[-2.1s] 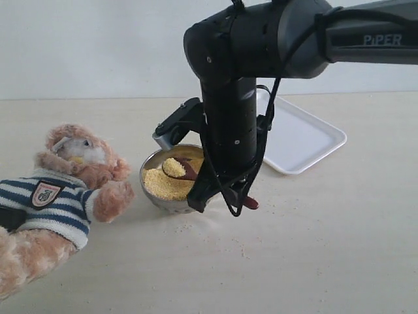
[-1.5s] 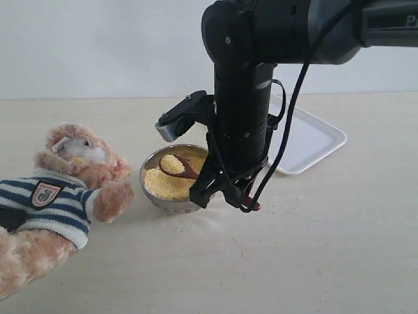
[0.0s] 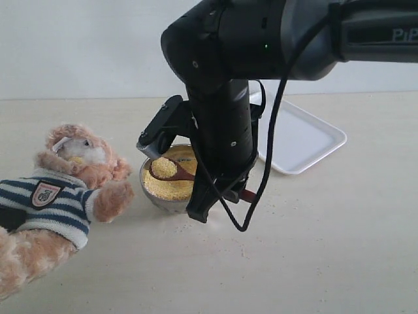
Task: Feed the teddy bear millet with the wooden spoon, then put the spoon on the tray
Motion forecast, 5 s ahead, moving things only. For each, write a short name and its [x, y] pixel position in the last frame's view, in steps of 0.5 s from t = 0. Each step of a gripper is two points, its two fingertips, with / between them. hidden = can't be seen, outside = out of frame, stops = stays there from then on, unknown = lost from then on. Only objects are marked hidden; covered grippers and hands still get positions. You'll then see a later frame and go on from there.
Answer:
dark wooden spoon: [202, 179] [199, 160] [154, 139] [116, 156] [123, 160] [112, 152] [111, 144] [110, 142] [120, 138] [180, 139] [232, 140]
robot's right gripper: [232, 200]/[238, 189] [231, 182]/[237, 171] [191, 166]/[198, 154] [155, 180]/[161, 167] [159, 177]/[163, 165] [149, 170]/[150, 157] [164, 169]/[163, 155] [151, 152]/[150, 139] [151, 148]/[151, 134] [219, 161]/[224, 148] [267, 157]/[271, 145]

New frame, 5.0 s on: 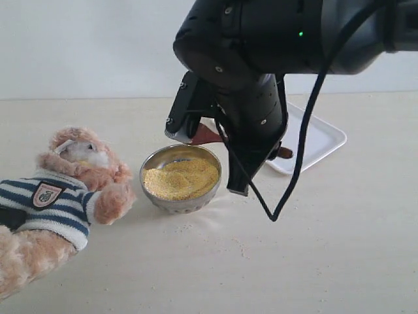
dark wooden spoon: [232, 140] [212, 157] [210, 161] [208, 166] [206, 170] [206, 168] [203, 166] [204, 167] [203, 170] [207, 172] [212, 173]
robot's right gripper: [267, 157]/[271, 145] [252, 152]/[249, 141] [245, 148]/[242, 137] [247, 160]/[244, 149] [248, 169]/[246, 158] [249, 170]/[247, 159] [248, 165]/[246, 154] [248, 166]/[246, 154] [247, 176]/[245, 164] [245, 183]/[244, 172] [237, 188]/[238, 177]

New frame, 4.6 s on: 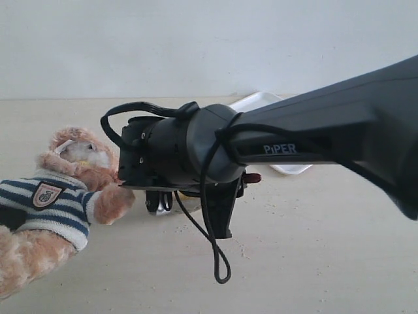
dark wooden spoon: [208, 173] [213, 173] [217, 173] [216, 175] [210, 178] [200, 180] [183, 178] [150, 169] [121, 154] [118, 157] [118, 150]
robot's right gripper: [242, 187]/[241, 175] [239, 192]/[240, 180] [245, 194]/[249, 183] [242, 199]/[247, 188] [230, 206]/[237, 197] [233, 203]/[240, 195] [215, 196]/[221, 185] [190, 195]/[197, 183] [153, 181]/[159, 169] [148, 167]/[151, 154] [161, 170]/[162, 157]

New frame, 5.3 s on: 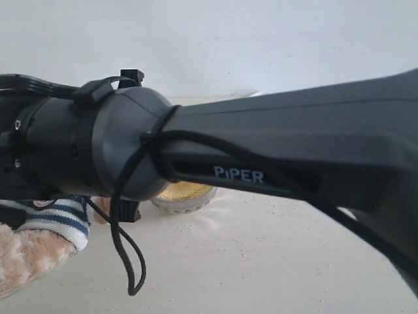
dark wooden spoon: [118, 143] [114, 141] [111, 126] [105, 128] [120, 131] [153, 128] [250, 117] [294, 111] [292, 111] [288, 109] [279, 117]
robot's right gripper: [158, 153]/[159, 140] [163, 161]/[163, 148] [156, 142]/[156, 128] [156, 144]/[155, 130] [159, 142]/[158, 129] [183, 138]/[190, 125] [293, 160]/[306, 154] [297, 130]/[308, 128] [280, 142]/[290, 141] [288, 129]/[297, 129] [280, 138]/[288, 138]

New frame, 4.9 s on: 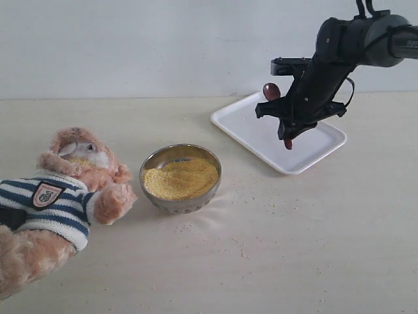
dark wooden spoon: [278, 115] [281, 127] [272, 130] [266, 132] stops
robot's right gripper: [279, 138]/[288, 137] [285, 148]/[294, 147] [273, 145]/[296, 144] [300, 133]/[305, 133] [369, 157]/[371, 157] [411, 157]/[412, 157] outside outside outside stops

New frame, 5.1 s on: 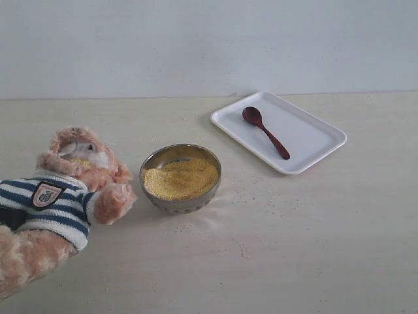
teddy bear in striped sweater: [51, 208] [46, 201] [51, 205] [60, 206] stops
robot's left gripper: [26, 224]/[29, 219] [22, 218]/[27, 211] [38, 226]/[42, 218] [15, 217]/[19, 188] outside outside outside outside outside outside outside

